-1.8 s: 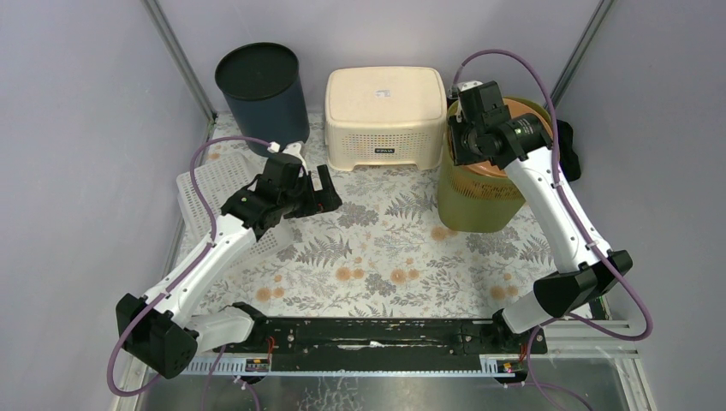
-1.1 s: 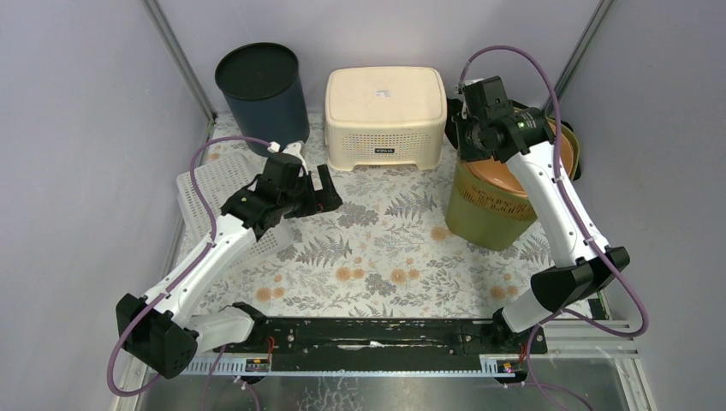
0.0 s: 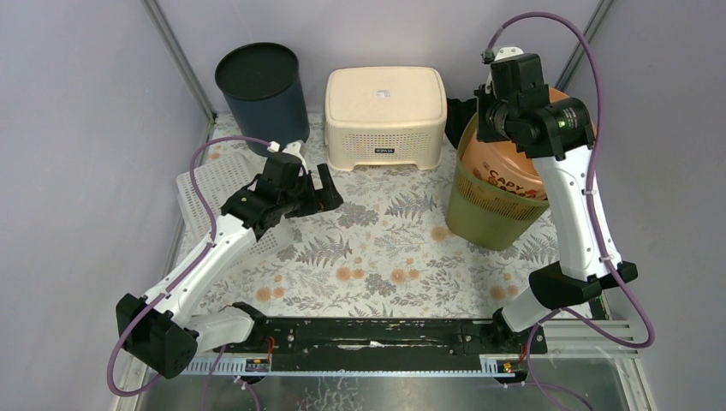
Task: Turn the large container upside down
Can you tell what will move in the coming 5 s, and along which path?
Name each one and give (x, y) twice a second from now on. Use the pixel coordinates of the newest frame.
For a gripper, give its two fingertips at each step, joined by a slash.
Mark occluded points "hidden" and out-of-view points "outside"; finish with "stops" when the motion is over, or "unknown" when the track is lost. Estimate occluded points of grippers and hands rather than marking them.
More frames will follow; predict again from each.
orange capybara bucket: (517, 154) (527, 147) (539, 137) (537, 129) (510, 118) (461, 127) (412, 158) (396, 176) (388, 191) stops
robot's left gripper: (315, 206)/(345, 200) (315, 205)/(346, 199) (316, 205)/(346, 199) (317, 205)/(347, 199) (317, 205)/(347, 199) (315, 201)/(344, 194) (297, 196)/(327, 189) (286, 208)/(316, 200) (289, 217)/(318, 208) (293, 225)/(322, 216) (293, 223)/(322, 215)
robot's right gripper: (482, 128)/(485, 128) (498, 120)/(500, 120) (520, 109)/(523, 110) (527, 104)/(530, 105) (516, 95)/(518, 95) (471, 99)/(473, 99) (421, 121)/(422, 121) (388, 144)/(389, 144) (363, 162)/(365, 162) (354, 178)/(355, 177) (347, 187)/(353, 184)

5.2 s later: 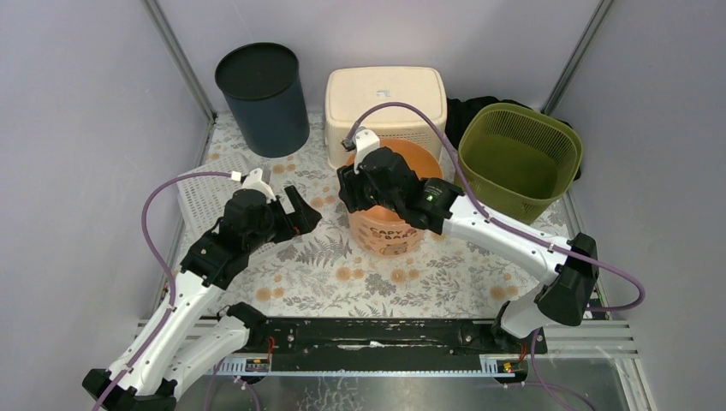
green mesh basket: (510, 175) (510, 175) (510, 175) (510, 175) (521, 160) (532, 143) (540, 130) stops
robot's right gripper: (340, 194)/(357, 185) (367, 196)/(398, 183) (432, 209)/(472, 206) (476, 215)/(513, 228) (488, 206)/(520, 223) (494, 177)/(524, 194) (503, 156)/(530, 175) (498, 158)/(524, 177) (471, 159)/(498, 173) (454, 161)/(478, 172) (446, 159)/(466, 169)

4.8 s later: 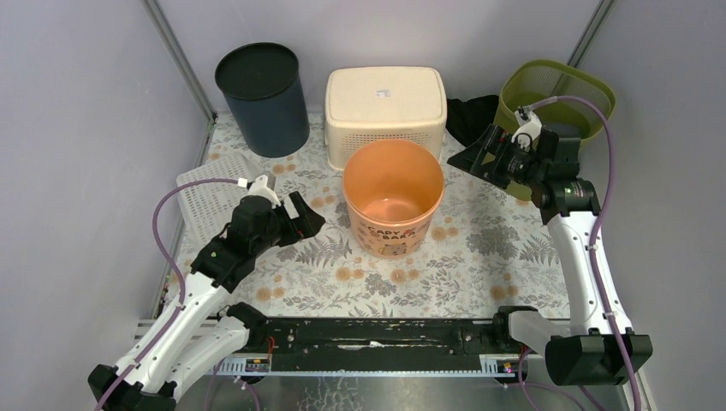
orange capybara bucket: (391, 195) (391, 195) (391, 195) (391, 195) (391, 195) (391, 195) (392, 195) (397, 196) (398, 194) (396, 185) (396, 177)
robot's left gripper: (299, 227)/(326, 219) (295, 225)/(323, 216) (296, 227)/(323, 218) (290, 230)/(318, 221) (285, 231)/(313, 222) (284, 231)/(312, 222) (283, 234)/(311, 225) (283, 235)/(310, 225) (283, 233)/(311, 223) (280, 227)/(308, 217) (276, 224)/(303, 214)
robot's right gripper: (449, 160)/(471, 171) (443, 156)/(462, 166) (410, 152)/(428, 158) (367, 170)/(386, 174) (351, 173)/(380, 173) (331, 194)/(360, 187) (338, 205)/(359, 197) (356, 209)/(357, 208) (353, 208)/(355, 207) (356, 189)/(357, 188) (370, 172)/(372, 172)

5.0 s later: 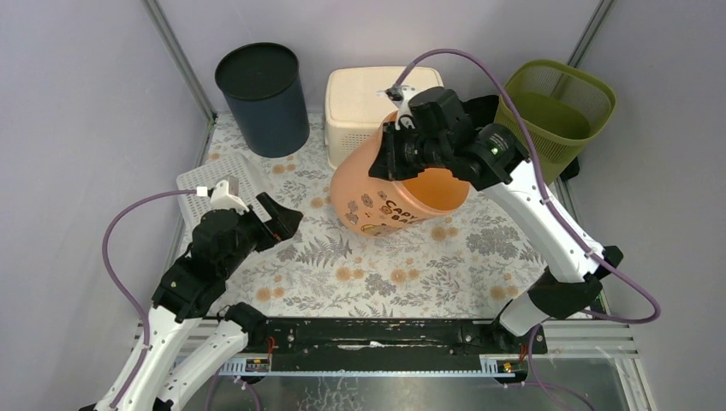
orange capybara bucket: (396, 177) (376, 189) (362, 201) (354, 207) (352, 213) (354, 219) (356, 223) (355, 223) (353, 216) (353, 222) (354, 228)
robot's right gripper: (371, 172)/(373, 171) (371, 170)/(372, 171) (375, 179)/(376, 180) (377, 183)/(377, 183) (375, 191)/(375, 192) (377, 198)/(377, 199) (379, 201)/(380, 202) (380, 207)/(382, 213) (383, 223)/(386, 229) (392, 243)/(394, 247) (394, 249)/(397, 252)

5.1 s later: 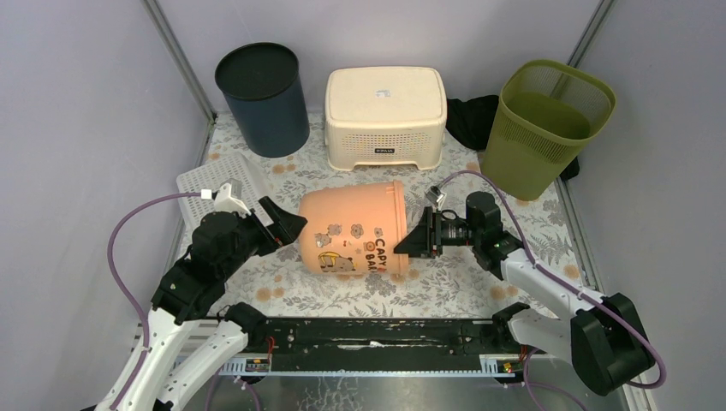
orange capybara bucket: (354, 229) (352, 232) (352, 230) (352, 226) (351, 221) (350, 216) (348, 218) (343, 225) (334, 222) (317, 218) (307, 209)
robot's left gripper: (281, 230)/(307, 220) (282, 230)/(308, 220) (282, 230)/(308, 220) (282, 231)/(308, 221) (282, 232)/(308, 222) (282, 232)/(308, 222) (281, 232)/(307, 222) (267, 216)/(291, 207) (259, 213)/(284, 205) (255, 214)/(282, 205) (250, 209)/(278, 200)
robot's right gripper: (393, 250)/(397, 254) (390, 258)/(393, 262) (384, 258)/(390, 261) (380, 246)/(387, 248) (370, 229)/(375, 231) (366, 224)/(368, 225) (365, 222)/(366, 222) (363, 219)/(363, 220) (358, 210)/(358, 212) (339, 199)/(339, 201) (331, 192)/(331, 194)

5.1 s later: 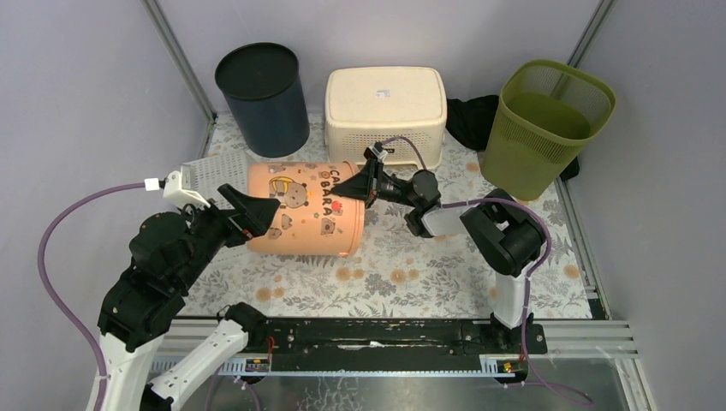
orange capybara bucket: (306, 208) (289, 202) (275, 200) (276, 203) (280, 209) (285, 210) (287, 210) (290, 206) (292, 204) stops
white perforated tray: (221, 207) (219, 206) (216, 205) (214, 205) (210, 203) (209, 203) stops
robot's left gripper: (250, 209)/(278, 200) (250, 209)/(278, 200) (250, 209)/(278, 200) (250, 209)/(278, 200) (250, 208)/(279, 199) (251, 208)/(279, 199) (256, 213)/(285, 203) (263, 218)/(293, 209) (264, 218)/(294, 208) stops
robot's right gripper: (330, 189)/(330, 191) (315, 182)/(314, 184) (301, 183)/(300, 185) (303, 188)/(302, 189) (309, 196)/(306, 204) (320, 200)/(317, 211) (332, 207)/(330, 218) (340, 213)/(339, 223) (344, 216)/(344, 224) (349, 221)/(349, 226) (354, 225)/(354, 229)

